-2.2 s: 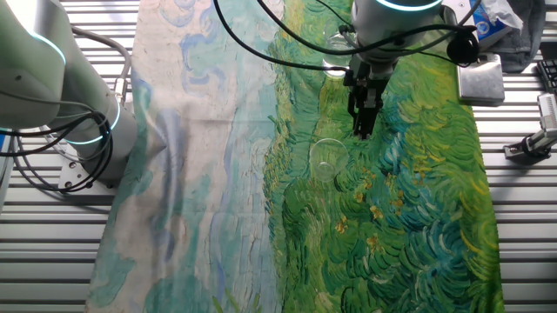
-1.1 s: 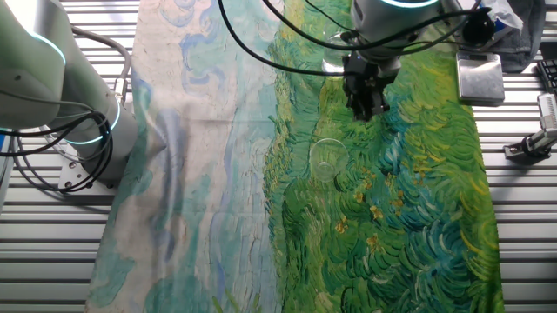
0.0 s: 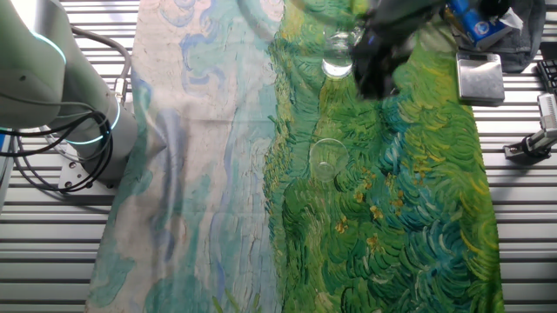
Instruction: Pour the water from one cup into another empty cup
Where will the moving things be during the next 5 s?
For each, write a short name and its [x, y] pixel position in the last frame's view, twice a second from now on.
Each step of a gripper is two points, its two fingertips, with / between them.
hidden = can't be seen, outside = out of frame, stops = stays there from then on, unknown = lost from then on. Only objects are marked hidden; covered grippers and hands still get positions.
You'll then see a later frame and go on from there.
gripper: [363, 98]/[363, 98] [372, 92]/[372, 92] [373, 94]/[373, 94] [372, 93]/[372, 93] [372, 93]/[372, 93] [372, 86]/[372, 86] [371, 45]/[371, 45] [366, 28]/[366, 28] stops

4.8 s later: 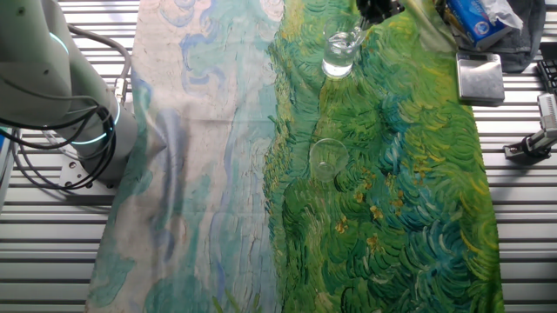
gripper: [365, 28]/[365, 28] [365, 28]/[365, 28] [370, 8]/[370, 8] [369, 5]/[369, 5] [366, 8]/[371, 14] [366, 11]/[371, 17] [366, 13]/[371, 19] [369, 13]/[374, 19] [373, 11]/[378, 17] [370, 16]/[376, 22] [365, 16]/[376, 27]

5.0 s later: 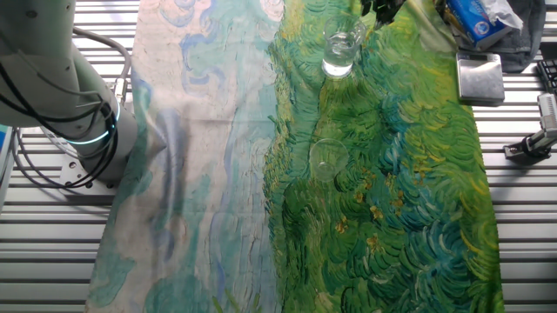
gripper: [365, 16]/[376, 27] [361, 19]/[371, 30] [360, 21]/[371, 31] [358, 23]/[369, 34] [356, 27]/[367, 37] [355, 28]/[365, 38] [354, 29]/[365, 39] [354, 29]/[364, 39] [356, 32]/[362, 37] stops

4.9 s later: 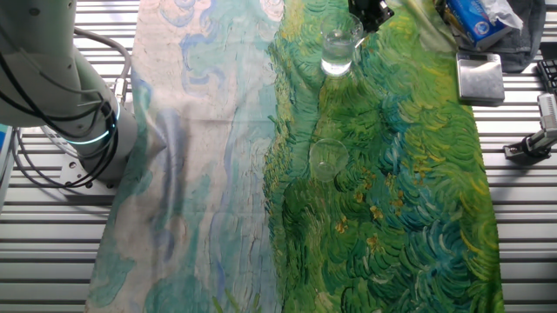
clear glass mug with handle: [339, 43] [343, 42] [345, 45] [346, 50] [346, 54] [344, 61] [341, 67] [338, 72] [335, 76] stops
gripper: [358, 31]/[362, 36] [362, 28]/[366, 33] [365, 32]/[369, 36] [365, 37]/[369, 42] [365, 41]/[370, 46] [366, 46]/[370, 51] [362, 52]/[367, 57] [360, 56]/[364, 61] [357, 59]/[361, 64] [356, 63]/[360, 69] [356, 64]/[360, 70]

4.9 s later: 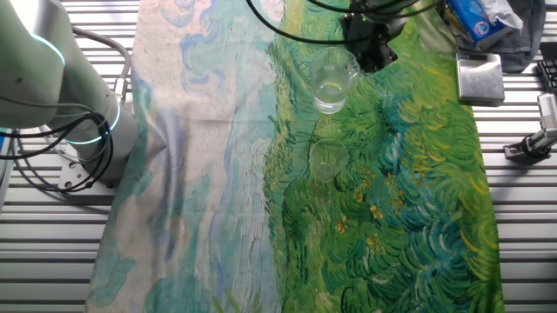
clear glass mug with handle: [333, 79] [333, 80] [333, 79] [333, 79] [334, 80] [335, 79] [334, 78] [332, 77] [333, 83] [333, 92] [333, 96]
gripper: [355, 64]/[360, 69] [355, 64]/[360, 70] [355, 64]/[360, 70] [356, 63]/[360, 69] [356, 63]/[360, 69] [356, 64]/[361, 69] [356, 64]/[360, 69] [357, 64]/[361, 70] [357, 70]/[361, 76] [357, 78]/[361, 84] [357, 81]/[361, 87]

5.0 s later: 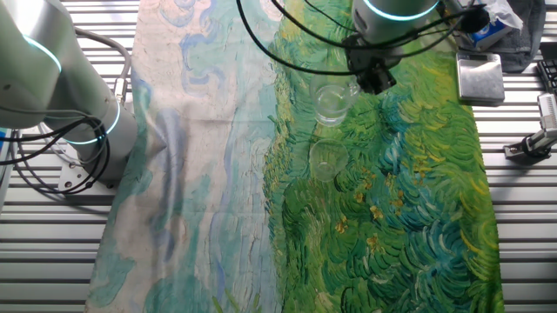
clear glass mug with handle: [333, 96] [333, 98] [332, 99] [332, 101] [332, 103] [331, 105] [331, 107] [331, 108] [331, 111] stops
gripper: [357, 80]/[361, 86] [357, 82]/[361, 89] [357, 84]/[361, 90] [356, 85]/[360, 92] [356, 87]/[359, 93] [357, 88]/[360, 95] [358, 89]/[361, 96] stops

